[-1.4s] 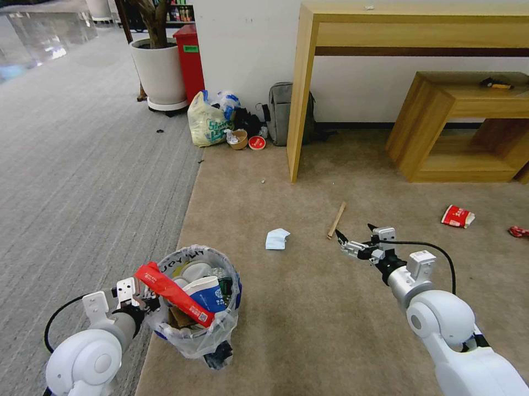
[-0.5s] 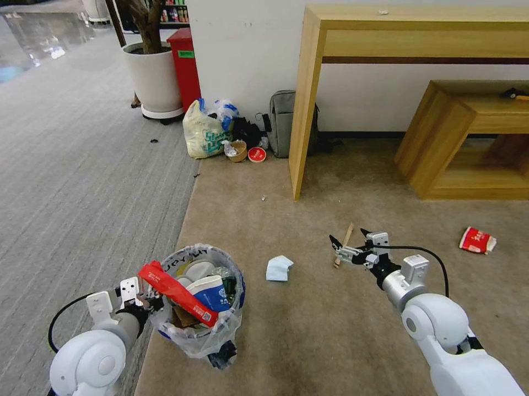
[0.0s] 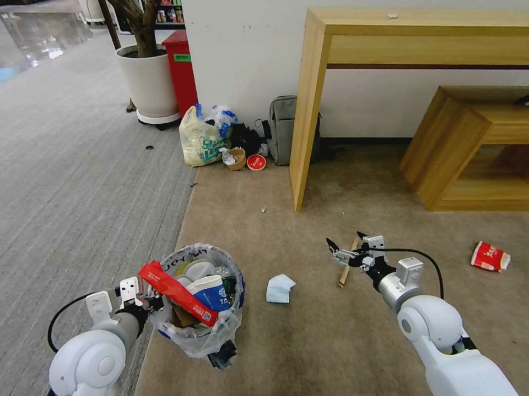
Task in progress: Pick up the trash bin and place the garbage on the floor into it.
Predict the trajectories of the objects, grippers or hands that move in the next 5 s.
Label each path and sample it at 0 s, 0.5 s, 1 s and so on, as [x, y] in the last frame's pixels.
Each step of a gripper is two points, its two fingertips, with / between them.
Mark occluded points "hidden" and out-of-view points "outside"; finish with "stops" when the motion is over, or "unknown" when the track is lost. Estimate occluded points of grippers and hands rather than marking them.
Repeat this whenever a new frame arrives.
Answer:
light blue face mask: [279, 289] [279, 295] [279, 302] [278, 305] [278, 305] [278, 305] [282, 300] [283, 251] [250, 260] [218, 269] [194, 278]
wooden stick: [349, 262] [350, 267] [352, 272] stops
flattened red paper cup: [490, 257] [493, 262] [496, 267] stops
robot's right gripper: [359, 233]/[328, 240] [343, 250]/[316, 261] [313, 276]/[290, 288] [305, 287]/[283, 298] [298, 294]/[278, 304] [288, 298]/[279, 303] [286, 292]/[286, 292] [286, 239]/[285, 239] [247, 205]/[247, 206] [213, 251]/[213, 251] [194, 271]/[194, 271]

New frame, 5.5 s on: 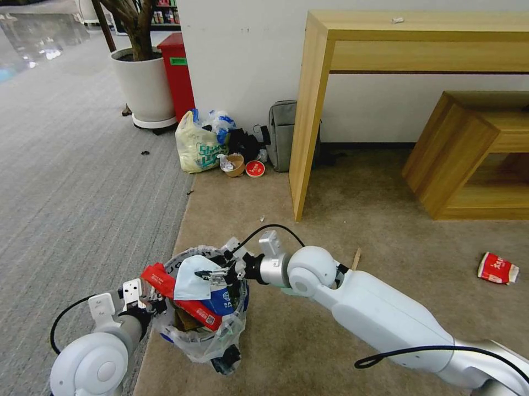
light blue face mask: [194, 278] [192, 279] [192, 278] [193, 278] [195, 280] [194, 282] [193, 287] stops
wooden stick: [352, 274] [352, 274] [352, 274] [339, 275] [315, 275] [293, 275] stops
flattened red paper cup: [498, 269] [498, 269] [497, 269] [485, 268] [461, 267] [439, 266] stops
robot's right gripper: [211, 258]/[198, 272] [240, 228]/[214, 249] [309, 217]/[279, 229] [327, 221]/[297, 231] [339, 226]/[308, 235] [346, 236]/[317, 242] [325, 270]/[298, 269] [318, 280]/[292, 278] [309, 278]/[289, 275] [304, 282]/[288, 279] [300, 284]/[290, 283]

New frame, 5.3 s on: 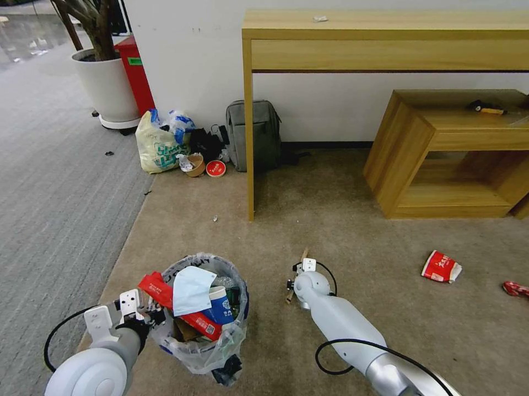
wooden stick: [298, 276] [297, 268] [294, 229] [259, 181] [231, 213] [203, 246] [188, 269] [192, 274] [194, 276] [195, 278] [197, 281]
robot's right gripper: [300, 285]/[293, 284] [299, 284]/[299, 284] [300, 237]/[300, 237] [247, 201]/[246, 201] [206, 256]/[206, 256] [207, 283]/[207, 283] [208, 284]/[200, 292] [224, 265]/[202, 290] [243, 236]/[216, 258] [258, 229]/[229, 247] [311, 222]/[281, 233]

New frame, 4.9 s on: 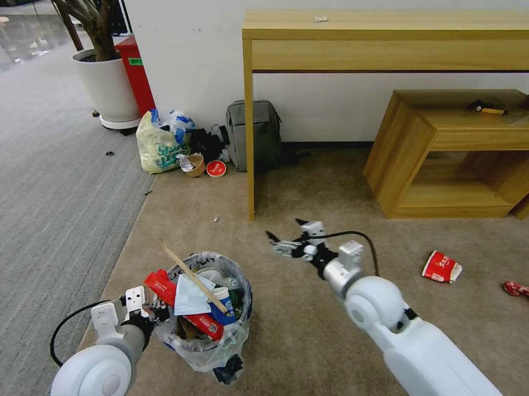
wooden stick: [196, 280] [199, 284] [201, 286] [203, 288] [206, 289] stops
flattened red paper cup: [441, 267] [438, 268] [398, 269] [350, 270] [311, 269] [293, 270] [297, 275] [298, 286] [300, 297] [301, 304] [301, 304]
crumpled red wrapper: [518, 290] [517, 291] [477, 294] [428, 294] [401, 294] hidden hidden hidden hidden [384, 335] [384, 335]
robot's right gripper: [302, 219]/[272, 231] [321, 225]/[290, 236] [321, 226]/[291, 236] [321, 230]/[290, 241] [321, 235]/[291, 244] [331, 239]/[300, 247] [335, 240]/[304, 248] [338, 245]/[306, 252] [337, 248]/[306, 255] [351, 264]/[324, 274] [342, 289]/[319, 297]

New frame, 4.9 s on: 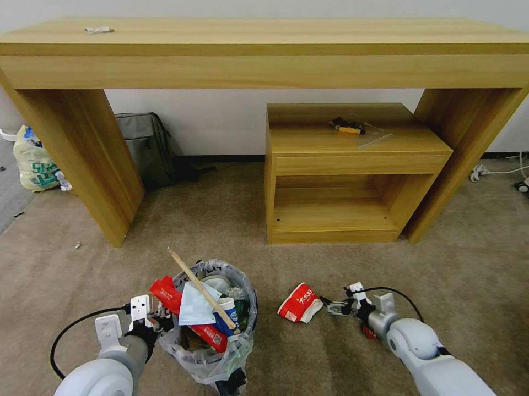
trash bin with plastic liner: [207, 321] [204, 320] [206, 320] [207, 321] [207, 321] [210, 318] [214, 315] [217, 311] [219, 308] [226, 298] [229, 292]
light blue face mask: [198, 304] [194, 303] [196, 303] [197, 303] [197, 303] [200, 299] [204, 295] [207, 292] [210, 288] [218, 280] [221, 283]
wooden stick: [204, 292] [201, 291] [203, 291] [203, 293] [204, 293] [208, 291] [213, 288] [216, 285] [219, 281] [223, 270] [222, 267]
flattened red paper cup: [301, 304] [301, 304] [299, 304] [298, 304] [296, 304] [298, 297] [290, 277] [262, 256] [234, 234] [224, 251] [226, 266]
robot's left gripper: [171, 307]/[172, 307] [168, 306]/[168, 306] [170, 305]/[170, 305] [170, 306]/[170, 306] [170, 306]/[171, 306] [172, 303]/[173, 303] [183, 298]/[183, 298] [182, 297]/[182, 297] [187, 290]/[187, 290] [196, 274]/[196, 274] [199, 271]/[199, 271]
robot's right gripper: [345, 288]/[321, 297] [334, 300]/[311, 304] [320, 302]/[298, 306] [316, 299]/[295, 302] [311, 300]/[299, 302] [311, 292]/[305, 293] [322, 257]/[320, 258] [316, 208]/[314, 209] [243, 210]/[240, 211] [233, 235]/[230, 237] [231, 249]/[229, 251]

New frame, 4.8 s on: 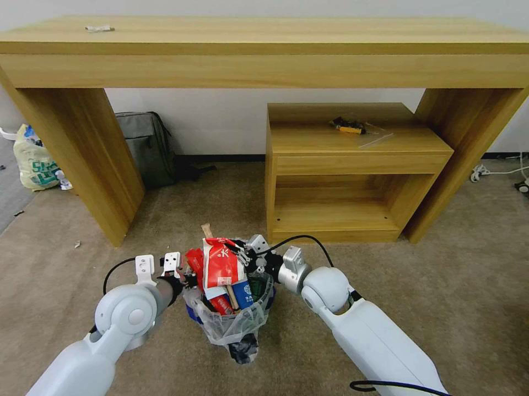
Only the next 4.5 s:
trash bin with plastic liner: [229, 294] [229, 290] [224, 292] [220, 293] [218, 295] [219, 297] stops
light blue face mask: [221, 280] [222, 286] [218, 288] [214, 289] [212, 291] [213, 294] stops
wooden stick: [222, 266] [223, 268] [220, 269] [216, 271] [215, 273] [216, 276] stops
robot's left gripper: [199, 272]/[199, 272] [199, 271]/[199, 271] [195, 272]/[195, 272] [189, 273]/[189, 273] [185, 274]/[186, 274] [186, 277]/[186, 277] [189, 280]/[189, 280] stops
robot's right gripper: [230, 244]/[228, 246] [232, 250]/[230, 253] [241, 239]/[229, 252] [266, 222]/[242, 245] [316, 233]/[293, 255] [366, 276]/[346, 296] [397, 311]/[379, 333] [398, 322]/[381, 342] [389, 323]/[375, 339] [384, 329]/[377, 336]

